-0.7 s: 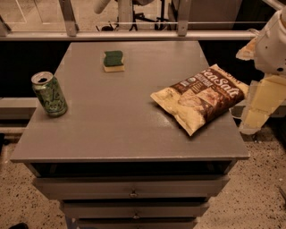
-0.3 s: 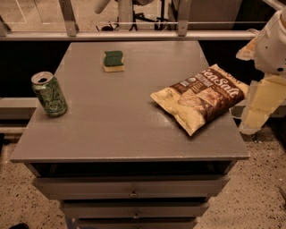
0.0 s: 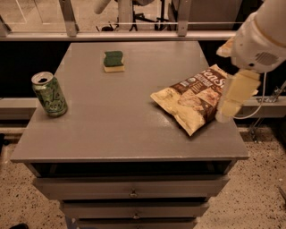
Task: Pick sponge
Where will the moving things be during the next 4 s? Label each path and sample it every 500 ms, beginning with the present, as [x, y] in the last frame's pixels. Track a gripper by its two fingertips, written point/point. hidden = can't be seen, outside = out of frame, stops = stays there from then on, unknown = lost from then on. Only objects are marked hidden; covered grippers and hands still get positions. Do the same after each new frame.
green and yellow sponge: [114, 61] [114, 61] [114, 61] [114, 61] [114, 61] [114, 61] [112, 61] [109, 57] [104, 50]
robot gripper: [222, 120]/[218, 53] [184, 106]/[188, 49] [151, 93]/[163, 48] [126, 83]/[144, 47] [116, 77]/[134, 47] [109, 72]/[127, 47] [110, 69]/[122, 51] [111, 65]/[116, 53] [109, 58]/[111, 47]

